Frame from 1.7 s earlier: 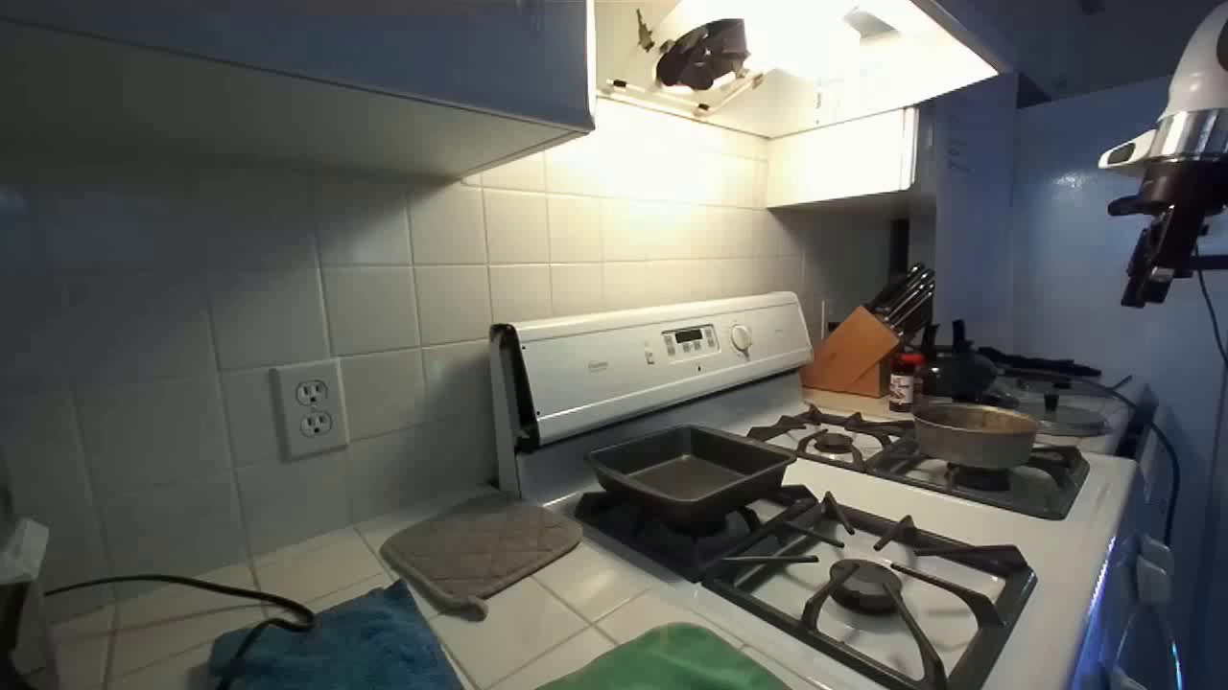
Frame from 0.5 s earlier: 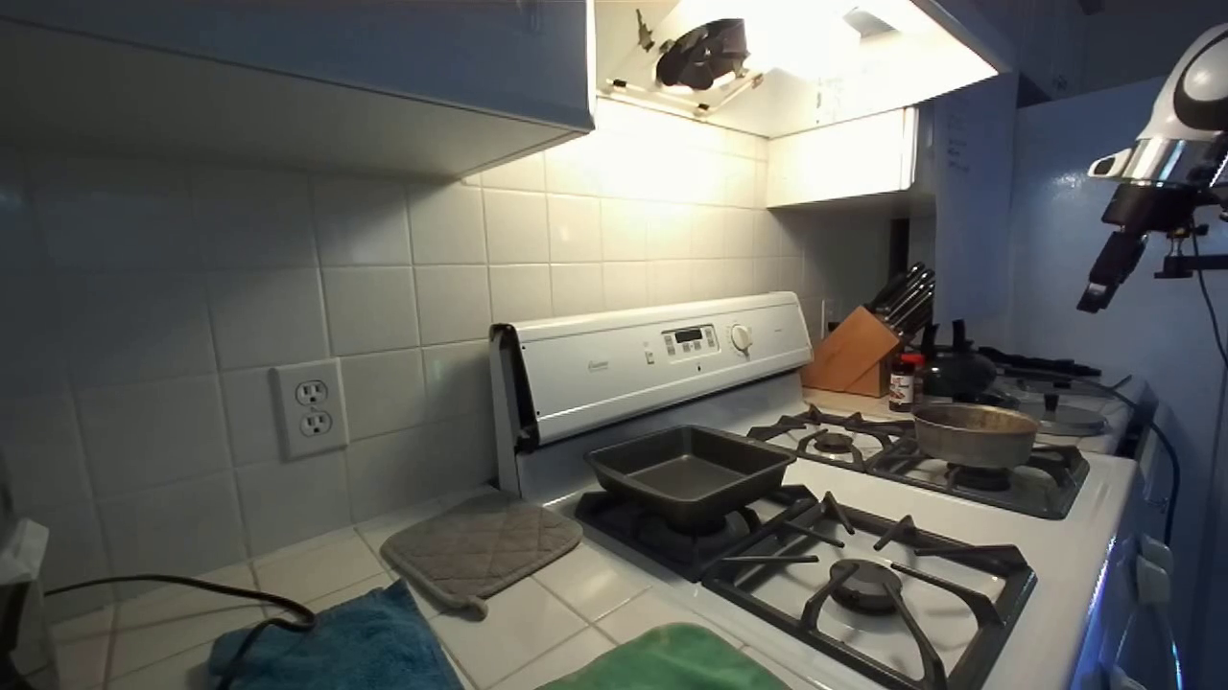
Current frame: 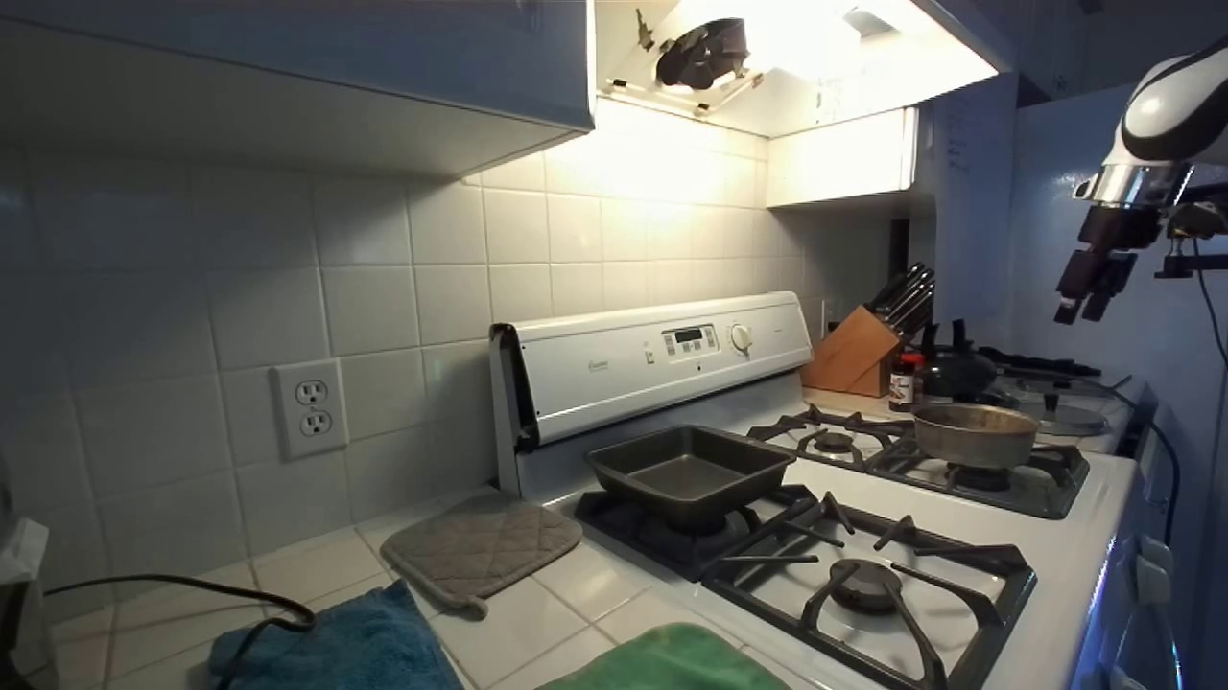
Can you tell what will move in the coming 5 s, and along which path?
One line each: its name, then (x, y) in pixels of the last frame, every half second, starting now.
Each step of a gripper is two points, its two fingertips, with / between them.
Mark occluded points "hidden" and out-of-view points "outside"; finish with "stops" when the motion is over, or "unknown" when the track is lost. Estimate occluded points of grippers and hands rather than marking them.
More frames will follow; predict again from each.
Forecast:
gripper: (1091, 320)/(1066, 324) (1082, 324)/(1047, 330) (1078, 323)/(1042, 329) (1064, 333)/(1021, 339) (1044, 348)/(1001, 355) (1029, 356)/(987, 364) (1015, 368)/(972, 374) (1004, 376)/(961, 380) (995, 380)/(951, 383) (993, 386)/(949, 389) (990, 392)/(951, 394)

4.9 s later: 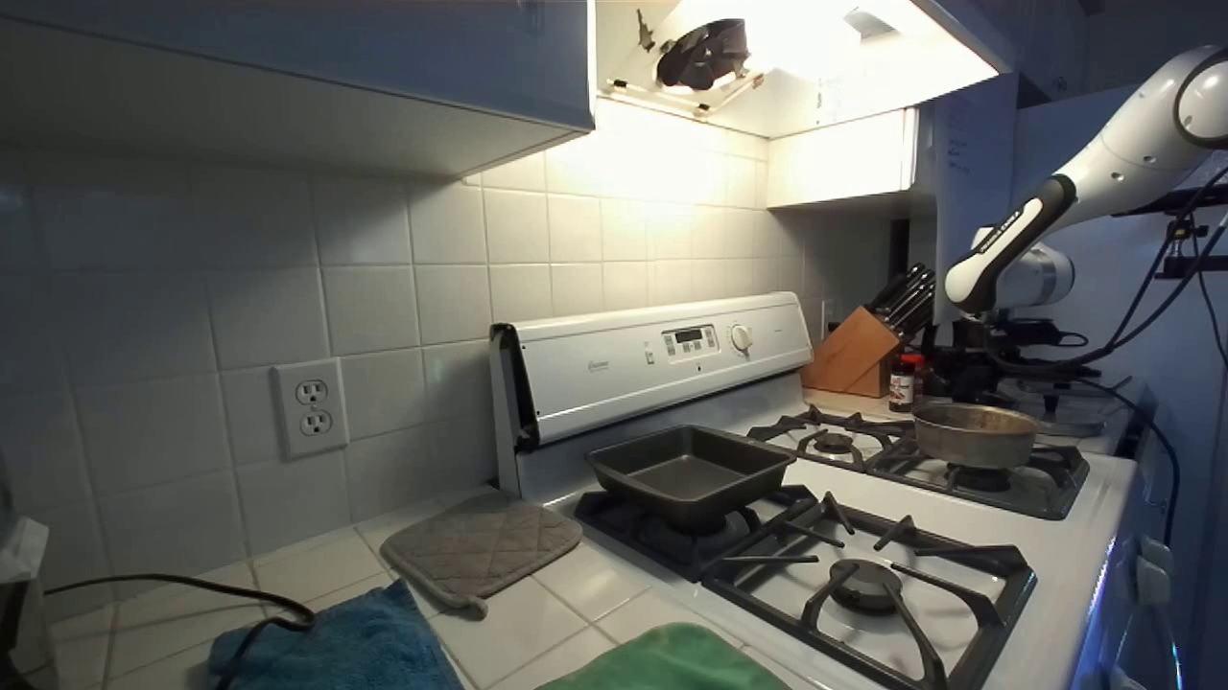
black measuring cup: (963, 381) (963, 381) (963, 381) (963, 381) (963, 381) (963, 381) (959, 378) (955, 362) (951, 347) (945, 339) (938, 335)
gripper: (991, 392)/(951, 394) (985, 394)/(952, 396) (980, 398)/(956, 399) (975, 402)/(960, 403) (973, 403)/(962, 403) (973, 402)/(961, 402) (973, 398)/(961, 398) (965, 388)/(953, 388) (954, 368)/(943, 368) (944, 361)/(933, 362) (932, 357)/(922, 357)

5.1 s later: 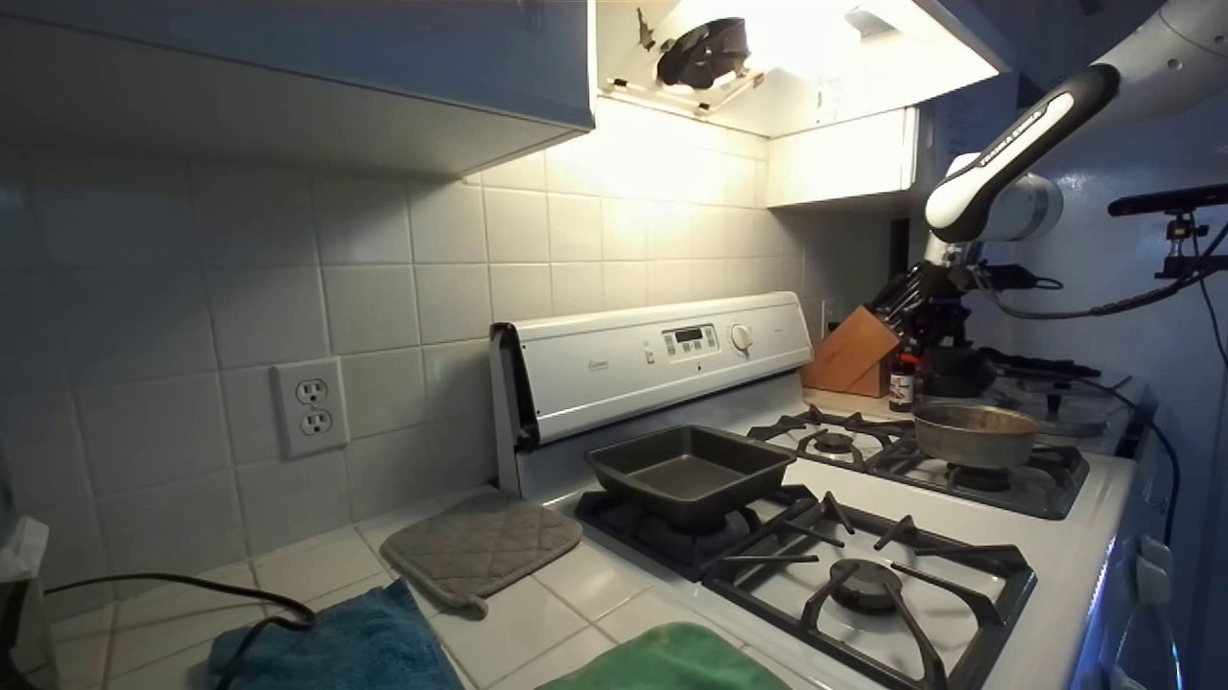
black measuring cup: (936, 333) (932, 355) (929, 370) (929, 371) (933, 357) (937, 347) (945, 338) (951, 336) (951, 332) (950, 329) (946, 323)
gripper: (928, 357)/(918, 358) (909, 365)/(900, 366) (890, 364)/(882, 365) (888, 353)/(880, 355) (893, 338)/(885, 340) (899, 326)/(892, 327) (908, 313)/(900, 313) (915, 311)/(908, 312) (919, 308)/(911, 309) (919, 305)/(911, 305) (916, 297)/(908, 296)

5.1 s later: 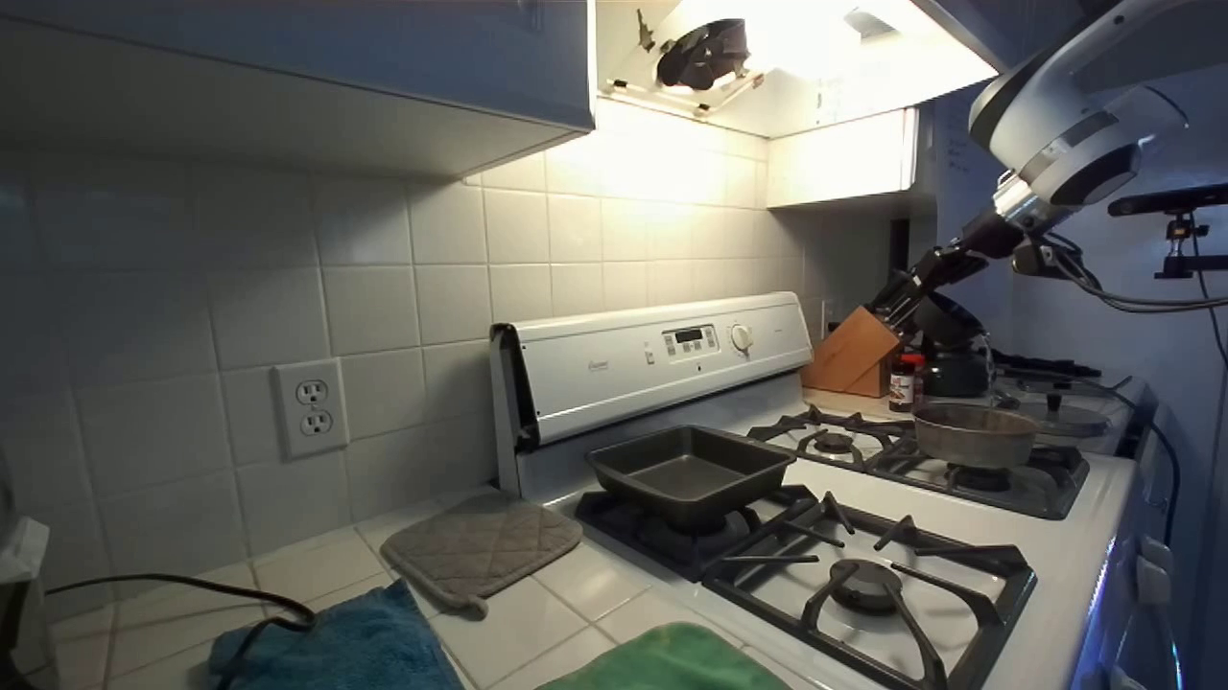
black measuring cup: (946, 322) (942, 318) (942, 319) (942, 321) (940, 324) (938, 324) (934, 323) (928, 320) (925, 317) stops

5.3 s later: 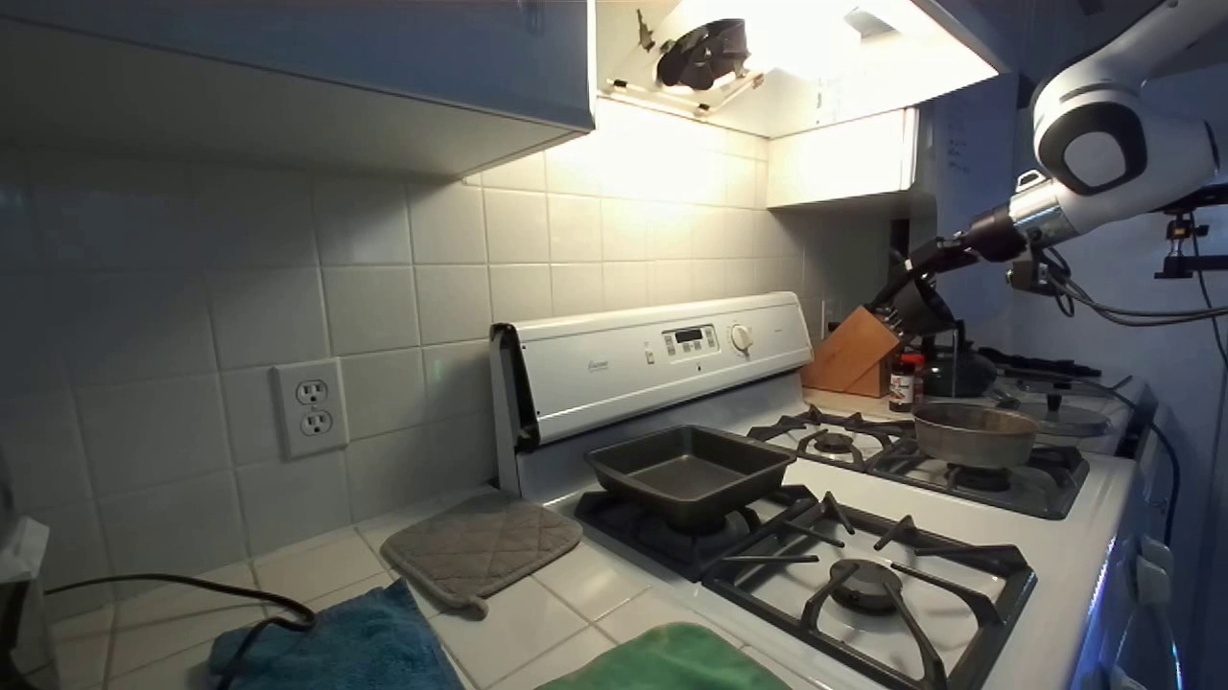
gripper: (901, 279)/(895, 277) (905, 277)/(899, 275) (907, 272)/(901, 271) (909, 268)/(903, 267) (911, 266)/(904, 264) (911, 262)/(904, 261) stops

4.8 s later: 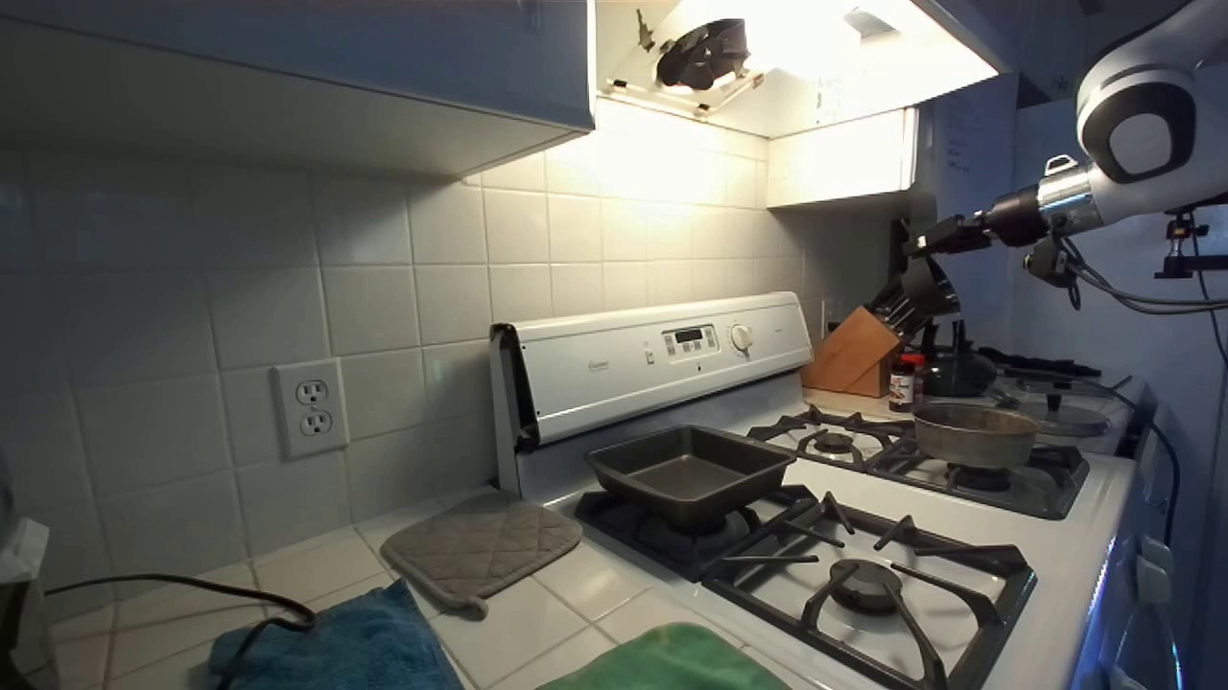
black measuring cup: (925, 289) (925, 289) (936, 302) (948, 316) (960, 336) (968, 370) (973, 382) (969, 363) (970, 342) (981, 348) (984, 367)
gripper: (911, 256)/(905, 254) (911, 256)/(906, 254) (913, 259)/(907, 257) (923, 275)/(917, 274) (928, 307)/(921, 308) (929, 351)/(922, 353) (940, 368)/(932, 370) (935, 344)/(928, 345) (935, 329)/(928, 330) (946, 335)/(940, 336) (954, 355)/(947, 357)

